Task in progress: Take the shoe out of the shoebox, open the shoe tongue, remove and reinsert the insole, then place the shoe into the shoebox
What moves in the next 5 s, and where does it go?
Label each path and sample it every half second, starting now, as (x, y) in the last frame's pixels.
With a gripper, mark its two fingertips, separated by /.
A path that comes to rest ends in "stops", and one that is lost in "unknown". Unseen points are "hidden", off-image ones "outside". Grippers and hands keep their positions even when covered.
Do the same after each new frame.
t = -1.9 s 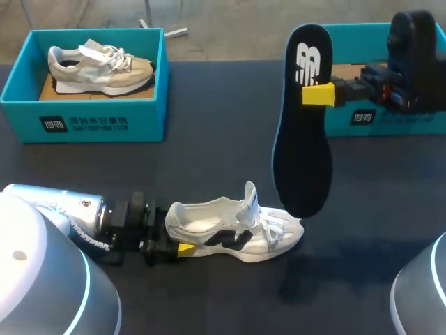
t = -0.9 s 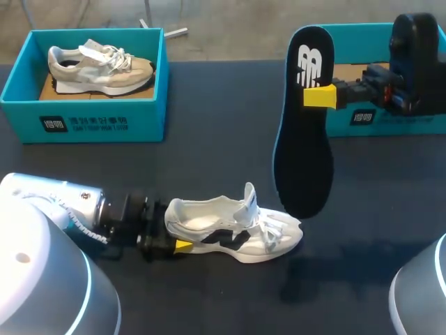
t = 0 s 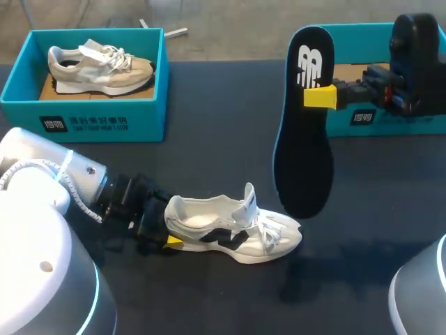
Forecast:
robot's left gripper: (187, 211)/(181, 241) (178, 210)/(171, 241) (167, 207)/(159, 236) (171, 201)/(166, 231) (176, 202)/(167, 232) (174, 202)/(168, 234) (172, 201)/(165, 233) (180, 181)/(175, 213) (198, 173)/(192, 206) (219, 180)/(215, 211) (225, 188)/(221, 215)

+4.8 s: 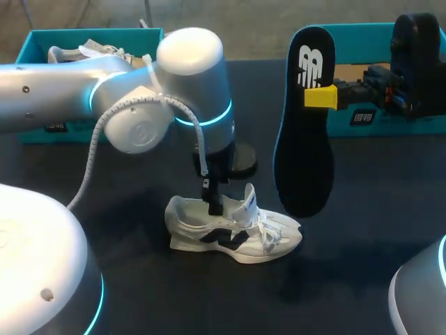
white sneaker with black logo: (234, 230) (234, 230) (234, 227) (233, 222) (223, 217) (211, 217) (210, 222) (204, 234) (197, 246) (204, 252) (210, 256)
robot's left gripper: (224, 184)/(220, 215) (223, 195)/(221, 215) (222, 205)/(221, 211) (221, 202)/(220, 204) (213, 192)/(212, 194) (205, 188)/(203, 190) (206, 191)/(204, 193) (204, 200)/(201, 201) (210, 215)/(208, 215) (218, 223)/(215, 223) (224, 226)/(222, 226)

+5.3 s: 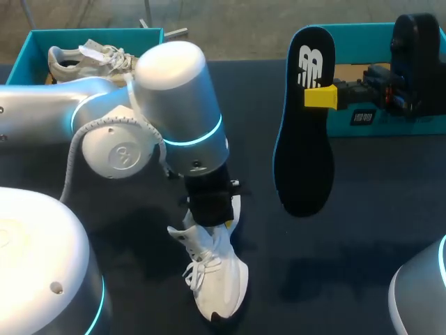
white sneaker with black logo: (213, 256) (210, 262) (217, 266) (222, 266) stops
black and blue insole: (306, 124) (306, 124) (306, 124) (306, 124) (306, 124) (306, 124) (306, 124) (306, 124) (306, 124) (306, 124) (298, 120)
robot's left gripper: (226, 225)/(224, 226) (225, 232)/(223, 233) (230, 239)/(228, 239) (238, 242)/(235, 242) (255, 235)/(233, 237) (269, 210)/(232, 221) (252, 182)/(219, 199) (236, 145)/(214, 169) (219, 138)/(205, 164) (209, 114)/(204, 141) (208, 111)/(205, 138)

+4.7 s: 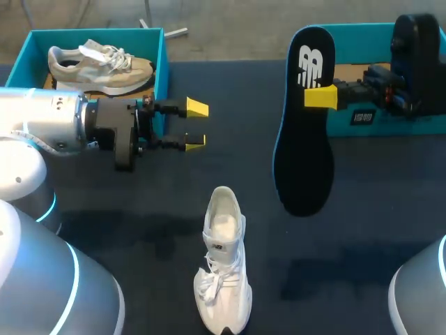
black and blue insole: (306, 124) (292, 117) (279, 109) (273, 105) (272, 108) (265, 116) (259, 119) (253, 118) stops
robot's left gripper: (207, 112)/(205, 139) (208, 111)/(205, 138) (208, 111)/(205, 138) (208, 111)/(205, 138) (208, 111)/(205, 138) (208, 111)/(205, 138) (213, 108)/(213, 136) (234, 102)/(230, 130) (240, 99)/(238, 127) (255, 98)/(254, 114) (254, 101)/(252, 113)
robot's right gripper: (303, 98)/(303, 98) (300, 97)/(300, 97) (273, 75)/(273, 75) (264, 68)/(264, 69) (271, 66)/(271, 67) (259, 80)/(259, 81) (257, 82)/(257, 83) (250, 82)/(250, 83) stops

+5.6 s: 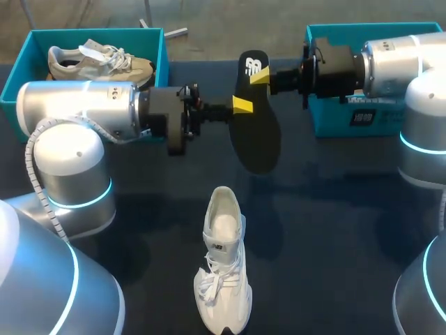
black and blue insole: (254, 115) (253, 113) (228, 118) (209, 122) (199, 122) (196, 110) (200, 104) (204, 103) (208, 113) (212, 124) (216, 132)
robot's left gripper: (252, 108)/(252, 110) (250, 105)/(250, 107) (225, 106)/(225, 108) (202, 115)/(202, 117) (200, 115)/(200, 118) (198, 107)/(198, 110) (200, 109)/(200, 112) (203, 109)/(203, 111) (208, 112)/(207, 112) (210, 121)/(210, 119) (214, 123)/(213, 121)
robot's right gripper: (250, 82)/(250, 83) (250, 77)/(251, 88) (258, 78)/(260, 111) (264, 81)/(266, 114) stops

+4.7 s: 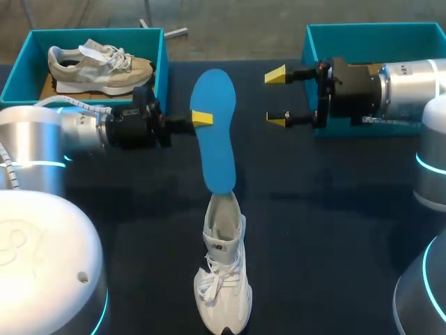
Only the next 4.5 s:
black and blue insole: (215, 128) (217, 135) (221, 136) stops
robot's left gripper: (212, 120)/(212, 119) (215, 125)/(215, 123) (220, 124)/(220, 122) stops
robot's right gripper: (264, 81)/(266, 114) (264, 81)/(266, 114) (264, 81)/(266, 114) (262, 80)/(270, 110) (243, 55)/(266, 84) (216, 59)/(255, 80) (186, 73)/(233, 84) (173, 84)/(223, 89) (166, 92)/(216, 94) (180, 91)/(229, 99)

